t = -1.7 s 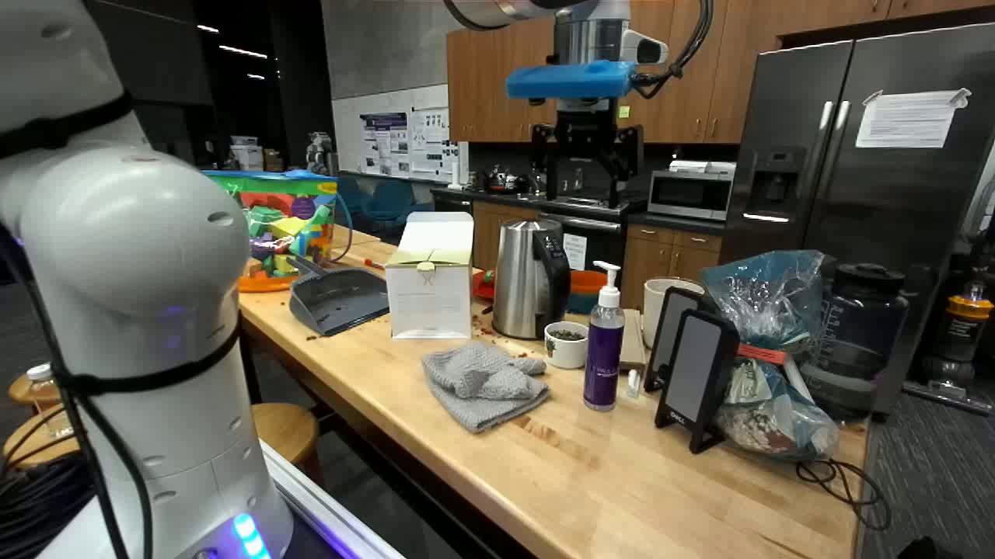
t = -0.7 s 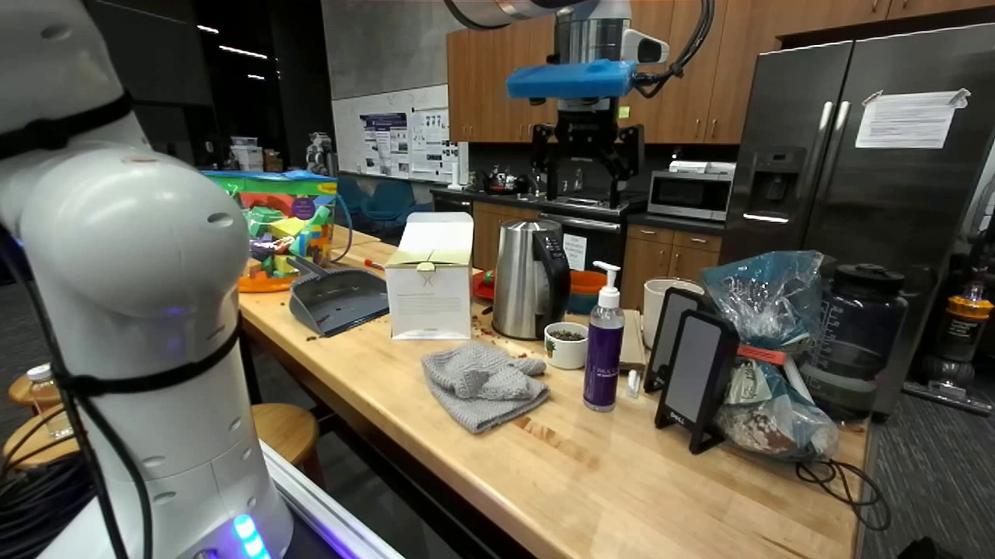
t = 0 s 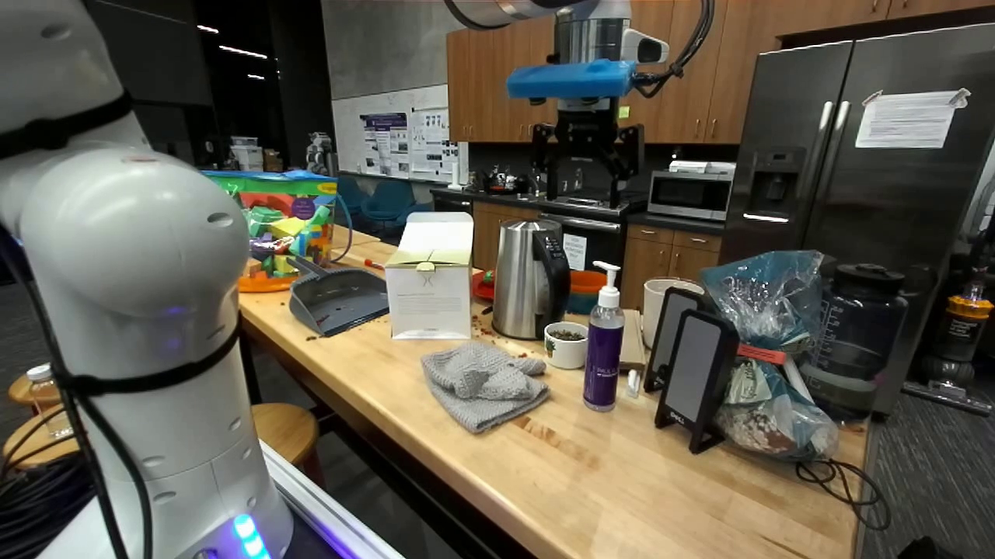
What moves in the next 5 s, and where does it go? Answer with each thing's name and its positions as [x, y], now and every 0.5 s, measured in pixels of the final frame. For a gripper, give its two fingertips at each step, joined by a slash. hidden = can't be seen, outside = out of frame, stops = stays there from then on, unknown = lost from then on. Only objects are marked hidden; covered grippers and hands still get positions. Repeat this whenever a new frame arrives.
gripper: [612, 208]/[554, 202] [612, 208]/[554, 202] [612, 208]/[554, 202] [612, 208]/[554, 202] [611, 208]/[554, 202] [587, 218]/[531, 213] [560, 217]/[506, 215] [535, 212]/[484, 214] [517, 214]/[469, 219] [501, 209]/[455, 215] [482, 209]/[441, 214]

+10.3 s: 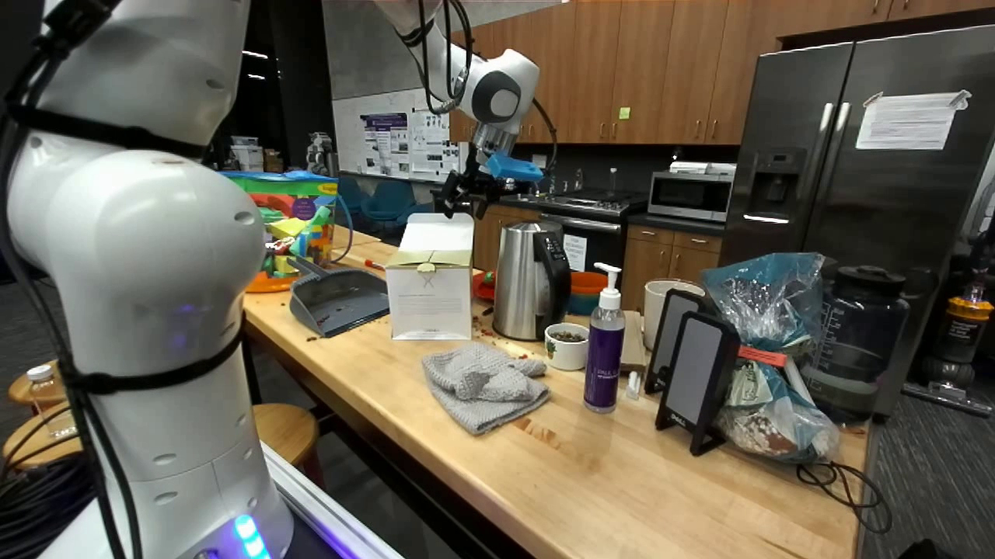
gripper: [476, 218]/[448, 218] [479, 222]/[450, 221] [473, 223]/[445, 218] [464, 220]/[436, 211] [467, 212]/[438, 202] [467, 211]/[438, 201] [462, 213]/[433, 199] [461, 208]/[432, 190] [456, 206]/[427, 186] [452, 211]/[421, 190] [446, 215]/[413, 193]

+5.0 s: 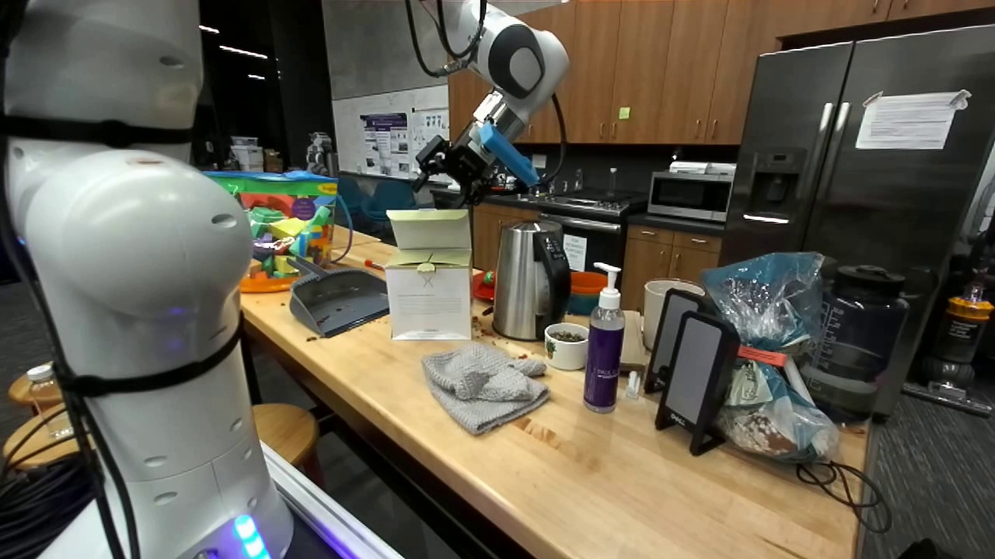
gripper: [446, 215]/[413, 193] [442, 228]/[407, 208] [440, 241]/[404, 223] [437, 248]/[400, 230] [437, 249]/[399, 231] [446, 239]/[407, 223] [466, 219]/[424, 209] [450, 222]/[409, 218] [437, 223]/[396, 219] [411, 232]/[370, 221] [403, 242]/[364, 229]

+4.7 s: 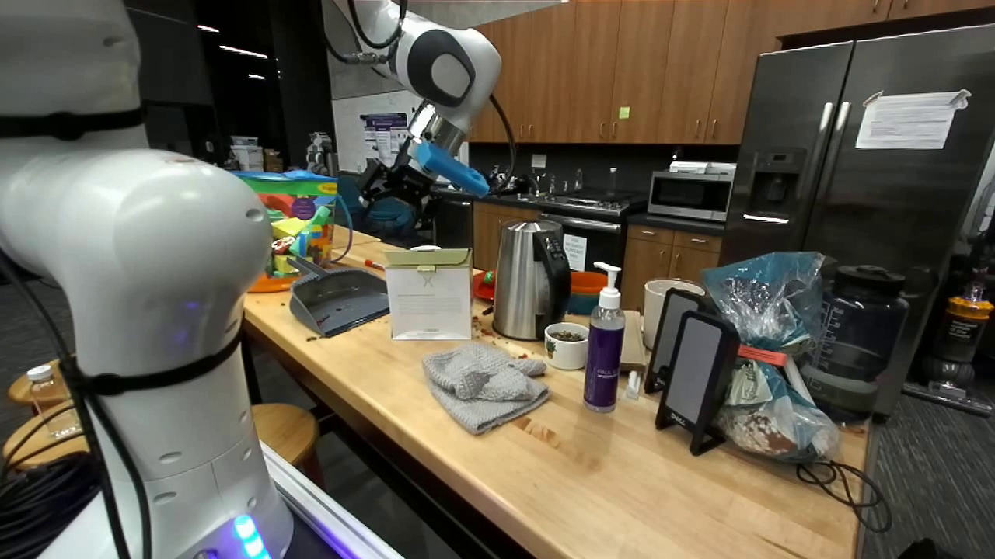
gripper: [402, 237]/[362, 222] [408, 246]/[370, 235] [417, 250]/[382, 242] [427, 239]/[391, 234] [437, 236]/[401, 240] [430, 241]/[395, 247] [433, 244]/[400, 254] [439, 250]/[405, 262] [443, 248]/[409, 261] stops

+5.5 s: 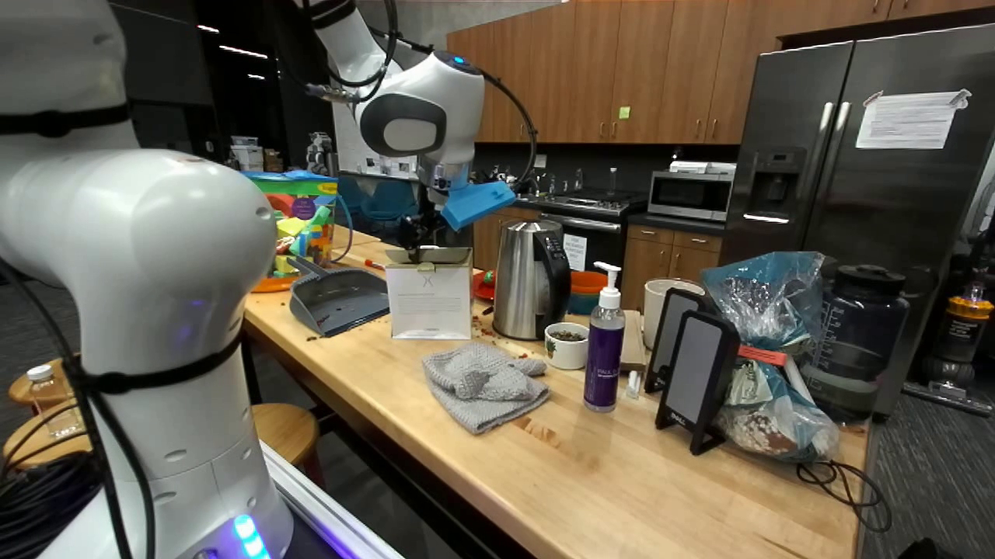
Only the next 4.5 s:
gripper: [448, 245]/[414, 261] [449, 247]/[415, 264] [449, 244]/[416, 261] [450, 241]/[416, 258] [445, 238]/[412, 256] [438, 230]/[404, 247] [416, 233]/[381, 241] [413, 239]/[378, 245] [415, 243]/[382, 248] [422, 241]/[389, 247]

